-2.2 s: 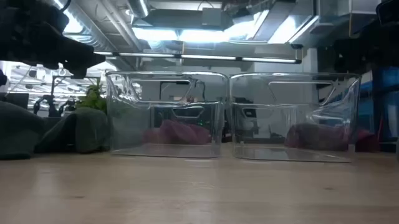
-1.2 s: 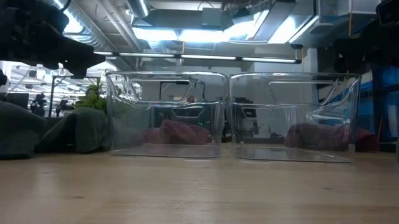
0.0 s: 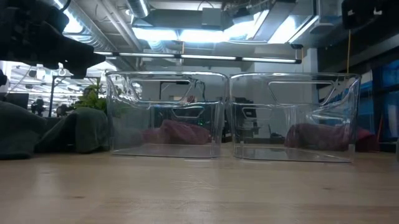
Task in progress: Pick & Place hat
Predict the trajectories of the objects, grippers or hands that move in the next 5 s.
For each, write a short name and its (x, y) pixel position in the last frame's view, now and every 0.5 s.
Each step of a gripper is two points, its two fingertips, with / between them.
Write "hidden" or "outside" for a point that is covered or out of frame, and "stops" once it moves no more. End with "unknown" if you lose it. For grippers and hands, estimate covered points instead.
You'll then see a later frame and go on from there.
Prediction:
robot's right gripper: outside/(348, 2) outside outside outside outside outside outside outside outside outside outside

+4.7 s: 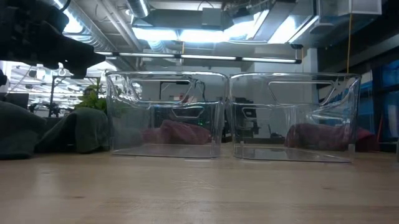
dark green cap: (398, 151) (398, 154) (398, 157) (397, 164) (395, 162) (394, 154) hidden hidden hidden (259, 9) (261, 11)

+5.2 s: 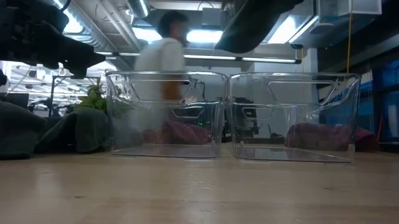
dark green cap: (262, 12) (265, 16) (283, 22) (292, 34) (298, 69) (295, 93) (296, 99) stops
robot's right gripper: outside outside outside outside/(281, 3) (282, 36)/(281, 40) (283, 62)/(282, 65) (283, 79)/(283, 82) (284, 86)/(283, 90) (283, 88)/(282, 97) (281, 82)/(279, 97) (277, 77)/(277, 90)

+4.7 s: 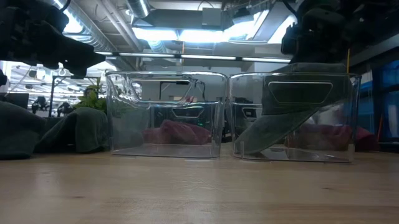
dark green cap: (296, 101) (296, 102) (284, 99) (296, 107) (299, 109) stops
robot's right gripper: (281, 79)/(279, 94) (277, 78)/(276, 91) (275, 59)/(275, 72) (311, 59)/(309, 80) (348, 26)/(342, 56) (398, 18)/(388, 53) (349, 85)/(347, 98) (333, 123)/(336, 123) (321, 131)/(326, 127) (323, 149)/(329, 144) (324, 159)/(327, 156)

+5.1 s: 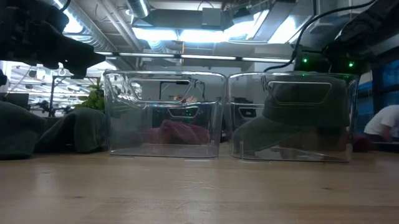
maroon cap: (329, 138) (332, 138) (328, 134) (310, 119) (281, 87) (265, 64) (244, 45) (230, 32) (226, 21) (216, 42) (210, 61)
robot's right gripper: (324, 159)/(326, 158) (331, 149)/(331, 149) (317, 123)/(317, 124) (307, 96)/(307, 96) (289, 58)/(289, 58) (266, 34)/(266, 34) (247, 14)/(247, 14) outside outside outside (216, 14)/(216, 14)

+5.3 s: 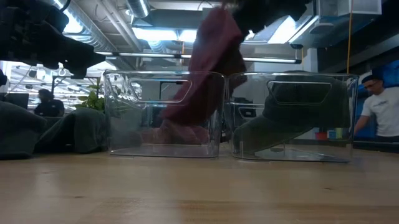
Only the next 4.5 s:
maroon cap: (206, 71) (197, 91) (183, 97) (180, 99) (182, 101) stops
robot's right gripper: (220, 33)/(220, 33) (221, 62)/(221, 62) (199, 73)/(199, 73) (201, 85)/(200, 89) (208, 74)/(206, 81) (231, 40)/(229, 48) (277, 3)/(273, 12) outside outside/(328, 11) (348, 1)/(334, 11)

